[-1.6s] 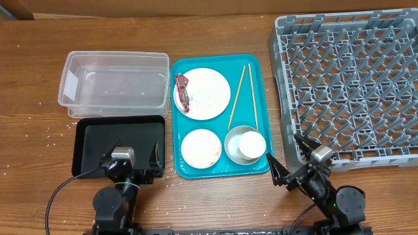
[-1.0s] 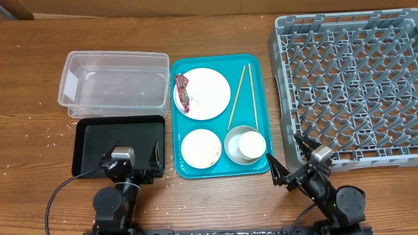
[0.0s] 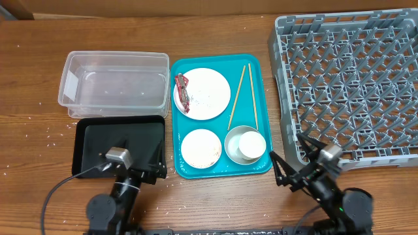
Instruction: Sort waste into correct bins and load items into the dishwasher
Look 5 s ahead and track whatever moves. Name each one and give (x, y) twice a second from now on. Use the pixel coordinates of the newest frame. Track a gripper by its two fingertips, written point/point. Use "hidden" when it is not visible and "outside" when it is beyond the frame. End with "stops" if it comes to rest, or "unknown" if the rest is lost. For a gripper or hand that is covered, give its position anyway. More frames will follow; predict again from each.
white cup: (251, 145) (251, 145) (251, 145) (251, 145) (246, 135) (228, 97) (222, 94) (221, 96) (272, 105) (338, 116) (329, 125)
robot's left gripper: (129, 136)/(161, 140) (133, 123)/(166, 119) (174, 117)/(198, 113) (232, 130)/(253, 139) (238, 137)/(238, 137) (212, 94)/(212, 94) (212, 94)/(212, 94) (215, 96)/(215, 95) (208, 105)/(218, 101) (206, 105)/(217, 103) (205, 106)/(217, 104)
robot's right gripper: (271, 151)/(296, 134) (286, 129)/(318, 126) (282, 109)/(314, 115) (304, 112)/(333, 129) (304, 112)/(333, 130) (281, 103)/(303, 105) (228, 109)/(242, 95) (224, 107)/(232, 96) (283, 109)/(298, 110) (332, 122)/(351, 134) (320, 103)/(350, 121)

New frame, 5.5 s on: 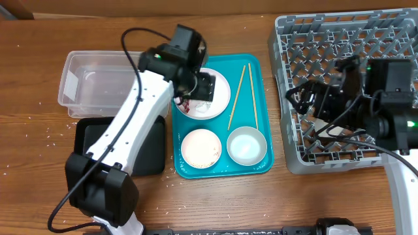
crumpled white napkin: (200, 100) hidden hidden hidden hidden (143, 89) stops
red wrapper: (182, 92) hidden hidden (176, 91) (176, 91) (176, 91) (161, 90) (135, 87) (113, 99) stops
robot's left gripper: (187, 91)/(211, 93) (194, 100)/(213, 101) (195, 98)/(195, 98) (131, 82)/(152, 76) (166, 76)/(188, 76) (173, 99)/(186, 102) (181, 95)/(181, 95) (142, 75)/(145, 74) (138, 87)/(165, 82) (195, 121)/(215, 121) (210, 141)/(221, 139)

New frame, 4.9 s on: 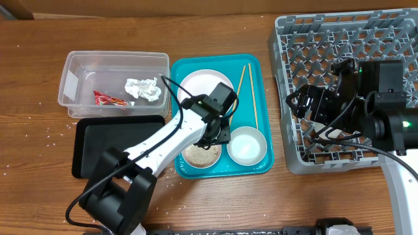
small pinkish-white bowl: (201, 148) (196, 145) (191, 142) (155, 129) (155, 133) (149, 134) (149, 134) (159, 135) (184, 136) (199, 137) (199, 138)
rice: (202, 151) (197, 148) (191, 146) (150, 136) (146, 149) (143, 153) (142, 153) (142, 152) (143, 149) stops
robot's left gripper: (210, 140)/(222, 139) (208, 146)/(212, 145) (210, 141)/(210, 141) (167, 122)/(167, 122) (155, 125)/(155, 125) (146, 124)/(146, 124) (145, 124)/(145, 124) (155, 127)/(155, 127) (200, 135)/(201, 135) (199, 142)/(215, 144) (186, 105)/(226, 107)

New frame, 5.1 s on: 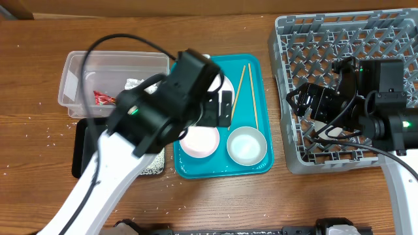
wooden chopstick: (253, 97) (253, 97) (253, 97) (253, 97) (253, 97) (253, 97) (253, 97) (253, 97) (253, 97) (265, 93) (290, 82)
robot's left gripper: (183, 105)/(224, 107) (174, 59)/(216, 76) (129, 100)/(169, 113) (126, 132)/(163, 141) (133, 135)/(167, 144) stops
robot's right gripper: (287, 98)/(318, 107) (287, 98)/(318, 107) (287, 98)/(318, 107) (287, 98)/(318, 107) (287, 98)/(318, 107) (287, 98)/(318, 106) (256, 99)/(279, 100) (239, 95)/(259, 93) (253, 103)/(257, 102) (256, 96)/(256, 96) (299, 73)/(299, 73)

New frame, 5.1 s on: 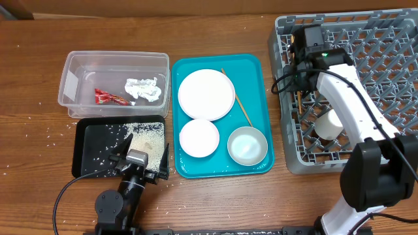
grey bowl: (247, 146) (247, 146) (247, 146) (247, 146) (247, 146) (247, 146) (247, 146) (247, 146) (244, 145) (242, 122) (309, 77)
wooden chopstick: (297, 80) (296, 90) (296, 90) (296, 90) (296, 90) (296, 90) (296, 90) (296, 90) (296, 90) (296, 90) hidden
wooden chopstick: (237, 97) (237, 97) (237, 97) (237, 97) (264, 74) (290, 63) hidden hidden hidden hidden hidden
robot's right gripper: (296, 82)/(298, 82) (254, 86)/(273, 80) (240, 106)/(248, 103) (243, 111)/(244, 111) (251, 96)/(251, 96) (297, 84)/(297, 84) (268, 96)/(284, 95) (243, 125)/(258, 121) (256, 141)/(263, 139) (260, 120)/(261, 120) (329, 71)/(329, 71)

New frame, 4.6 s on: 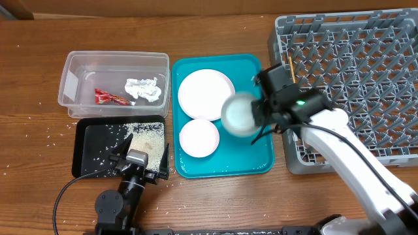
grey bowl: (242, 115) (325, 68) (330, 80) (320, 90) (324, 82) (328, 74) (329, 70) (327, 70) (327, 73) stops
robot's right gripper: (267, 105)/(267, 105) (340, 71)/(340, 71) (345, 85)/(345, 85) (329, 93)/(330, 93) (333, 76)/(335, 76) (336, 71)/(338, 71) (314, 60)/(339, 66) (346, 74)/(357, 85) (338, 90)/(338, 90) (353, 75)/(353, 76) (351, 72)/(352, 72)

